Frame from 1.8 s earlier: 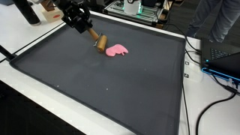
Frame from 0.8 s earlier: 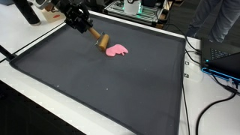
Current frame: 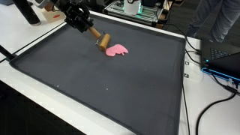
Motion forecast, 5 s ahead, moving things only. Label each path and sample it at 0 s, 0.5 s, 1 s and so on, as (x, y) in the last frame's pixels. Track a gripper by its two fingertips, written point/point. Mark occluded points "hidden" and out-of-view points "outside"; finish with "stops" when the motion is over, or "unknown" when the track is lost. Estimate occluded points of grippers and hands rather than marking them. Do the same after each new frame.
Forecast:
wooden hand roller: (101, 38) (103, 35) (105, 32) (109, 27) (115, 22) (120, 20) (119, 22) (118, 28) (118, 34) (118, 39) (115, 44)
gripper: (87, 31)/(92, 26) (88, 27)/(94, 23) (91, 21)/(99, 17) (97, 10)/(108, 8) outside outside (114, 3)/(124, 2) (115, 14)/(122, 10) (115, 24)/(120, 19) (115, 31)/(119, 26) (113, 34)/(117, 29)

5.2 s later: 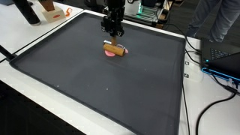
wooden hand roller: (114, 47) (115, 41) (114, 43) (113, 46) (112, 48) (111, 50) (111, 46) (111, 46) (111, 45) (111, 43) (111, 42)
gripper: (112, 37)/(117, 32) (112, 33)/(116, 28) (113, 32)/(117, 26) (113, 33)/(117, 28) (111, 39)/(115, 34) (109, 40)/(114, 35) (108, 38)/(113, 33) (108, 38)/(113, 33) (107, 37)/(112, 32) (108, 37)/(112, 31) (108, 33)/(112, 27)

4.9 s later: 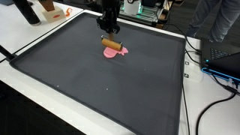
wooden hand roller: (111, 42) (110, 39) (111, 35) (102, 32) (99, 33) (99, 36) (99, 39) (101, 37) (104, 36) (113, 34) (118, 34)
gripper: (108, 33)/(112, 28) (107, 27)/(112, 23) (104, 20)/(113, 17) (92, 17)/(102, 15) (89, 20)/(97, 18) (89, 25)/(95, 22) (88, 27)/(94, 25) (90, 27)/(96, 24) (93, 25)/(99, 22) (101, 21)/(110, 17) (113, 19)/(123, 18)

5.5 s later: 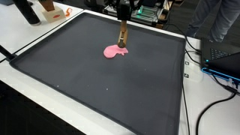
wooden hand roller: (123, 35) (123, 35) (124, 38) (128, 39) (131, 40) (132, 42) (132, 45) (132, 46) stops
gripper: (118, 17)/(128, 19) (118, 17)/(128, 19) (124, 21)/(134, 25) (133, 20)/(141, 26) (138, 25)/(145, 31) (140, 30)/(147, 37) (141, 33)/(147, 40) (141, 35)/(147, 42) (143, 36)/(149, 43) stops

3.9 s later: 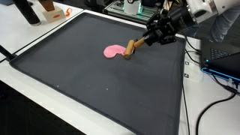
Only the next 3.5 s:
wooden hand roller: (133, 47) (132, 47) (131, 47) (131, 46) (126, 33) (121, 20) (114, 4) (113, 1)
gripper: (143, 36)/(148, 43) (144, 36)/(150, 43) (144, 37)/(150, 44) (140, 34)/(147, 42) (135, 22)/(143, 30) outside/(135, 0) outside outside

